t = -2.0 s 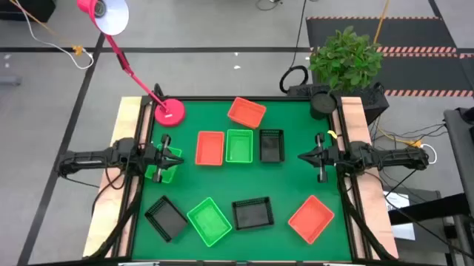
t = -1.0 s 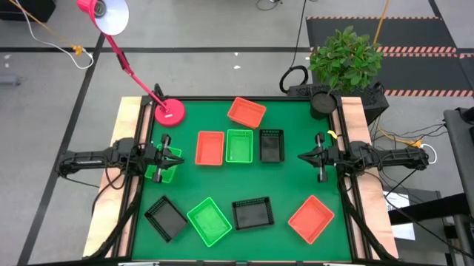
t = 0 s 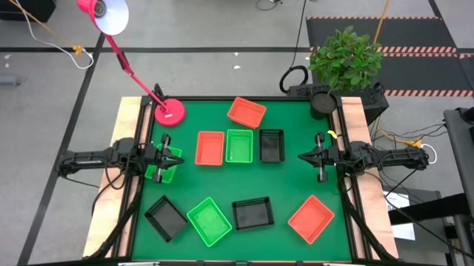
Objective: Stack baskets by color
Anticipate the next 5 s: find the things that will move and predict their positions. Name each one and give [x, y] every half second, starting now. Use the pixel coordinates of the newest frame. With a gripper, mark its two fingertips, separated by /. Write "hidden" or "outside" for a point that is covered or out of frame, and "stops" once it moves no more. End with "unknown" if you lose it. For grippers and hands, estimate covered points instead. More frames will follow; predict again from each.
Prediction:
robot's left gripper: [184, 162]/[184, 163] [184, 162]/[184, 163] [184, 162]/[184, 163] [184, 162]/[184, 163] [184, 162]/[184, 163] [184, 161]/[183, 162] [184, 161]/[183, 162] [184, 161]/[183, 162] [173, 154]/[173, 156] [171, 145]/[171, 146] [182, 156]/[181, 157]
robot's right gripper: [299, 156]/[299, 156] [299, 156]/[299, 156] [299, 156]/[299, 156] [299, 156]/[299, 156] [299, 156]/[299, 156] [304, 149]/[304, 149] [298, 142]/[298, 142] [289, 145]/[289, 145] [287, 147]/[287, 147] [282, 148]/[282, 148] [279, 162]/[279, 162]

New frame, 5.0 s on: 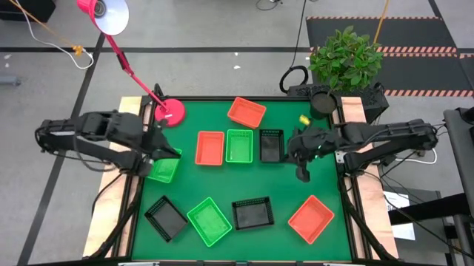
black plastic basket: [253, 214] [253, 214] [253, 214] [253, 214] [250, 199] [250, 174] [270, 142] [270, 143] [270, 142] [270, 142] [275, 142]
robot's left gripper: [182, 156]/[181, 157] [193, 158]/[193, 160] [201, 162]/[200, 164] [202, 163]/[202, 165] stops
robot's right gripper: [279, 162]/[279, 162] [276, 210]/[274, 207] [274, 218]/[267, 211] [272, 216]/[266, 212] [266, 210]/[265, 210] [259, 191]/[259, 191] [266, 160]/[266, 160] [266, 158]/[266, 157] [266, 158]/[266, 157] [268, 157]/[268, 157] [271, 156]/[271, 156]

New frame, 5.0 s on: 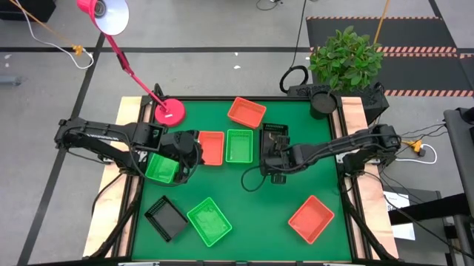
green plastic basket: [210, 222] [210, 222] [210, 222] [210, 222] [210, 222] [210, 222] [210, 222] [209, 217] [211, 208] [217, 192] [229, 146]
robot's left gripper: [205, 163]/[204, 164] [206, 162]/[206, 164] [206, 162]/[206, 164] [209, 165]/[209, 166] [221, 210]/[221, 212] [218, 233]/[217, 244] [216, 236]/[217, 246] [218, 236]/[219, 244] [217, 235]/[217, 235] [213, 211]/[213, 211] [228, 164]/[228, 165]
robot's right gripper: [271, 156]/[271, 156] [271, 158]/[271, 158] [270, 160]/[270, 156] [265, 163]/[266, 155] [260, 169]/[260, 161] [260, 171]/[260, 163] [262, 179]/[262, 171] [262, 180]/[262, 171] [262, 180]/[262, 171] [262, 179]/[262, 171] [271, 174]/[272, 165]

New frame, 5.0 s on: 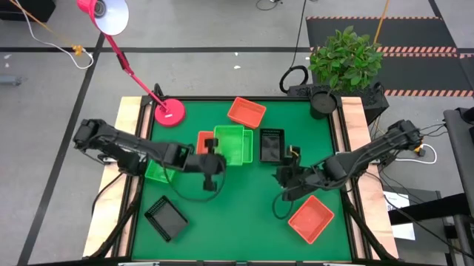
green plastic basket: [229, 146] [237, 137] [242, 142] [241, 142] stops
red plastic basket: [311, 219] [311, 219] [311, 219] [311, 219] [311, 219] [311, 219] [311, 219] [310, 218] [308, 213] [305, 207] [295, 193]
robot's left gripper: [228, 164]/[228, 165] [236, 156]/[236, 156] [240, 159]/[240, 159] [239, 158]/[239, 158] [240, 156]/[240, 162] [240, 155]/[240, 164] [226, 155]/[226, 163] [227, 160]/[226, 167] [231, 161]/[231, 169] [232, 161]/[231, 169] [237, 177]/[235, 187]
robot's right gripper: [271, 174]/[272, 165] [276, 170]/[278, 162] [278, 169]/[279, 160] [278, 169]/[279, 160] [277, 169]/[279, 161] [276, 178]/[278, 169] [280, 217]/[281, 208] [296, 247]/[297, 238] [301, 242]/[303, 234] [302, 230]/[302, 229] [297, 210]/[297, 210]

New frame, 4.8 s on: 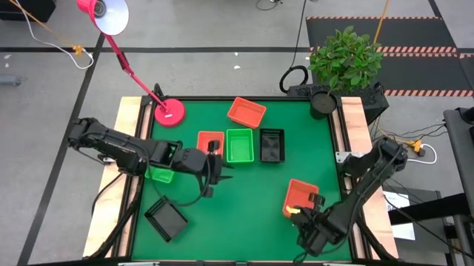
red plastic basket: [300, 200] [287, 182] [263, 158] [257, 150] [257, 149] [249, 147] [234, 144] [218, 144] [210, 146] stops
robot's left gripper: [234, 169]/[233, 177] [246, 183]/[242, 200] [256, 170]/[255, 184] [253, 160]/[254, 168] [252, 166]/[252, 167] [246, 165]/[246, 166] [231, 161]/[231, 161] [212, 163]/[212, 164] [204, 161]/[204, 161] stops
robot's right gripper: [300, 219]/[300, 219] [289, 197]/[289, 197] [266, 173]/[266, 173] [261, 164]/[261, 163] [258, 165]/[258, 164] [257, 168]/[257, 162] [255, 175]/[256, 169] stops

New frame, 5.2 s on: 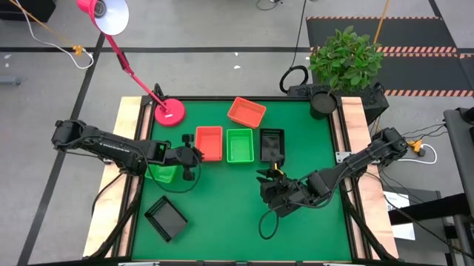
green plastic basket: [164, 164] [164, 164] [164, 164] [164, 164] [164, 164] [164, 164] [174, 156] [187, 146] [209, 142] [234, 146] [241, 148]
robot's left gripper: [205, 155]/[205, 158] [206, 154]/[206, 161] [196, 162]/[196, 168] [178, 174]/[177, 180] [167, 177]/[165, 186] [160, 178]/[159, 183] [162, 179]/[162, 180] [175, 162]/[175, 163] [208, 158]/[208, 158] [230, 163]/[230, 164] [234, 161]/[234, 162]
robot's right gripper: [257, 176]/[257, 170] [257, 176]/[257, 170] [257, 176]/[257, 170] [257, 176]/[258, 170] [257, 176]/[258, 170] [257, 176]/[257, 170] [256, 176]/[256, 170] [251, 172]/[252, 166] [243, 176]/[244, 169] [237, 173]/[239, 164] [237, 165]/[238, 158]

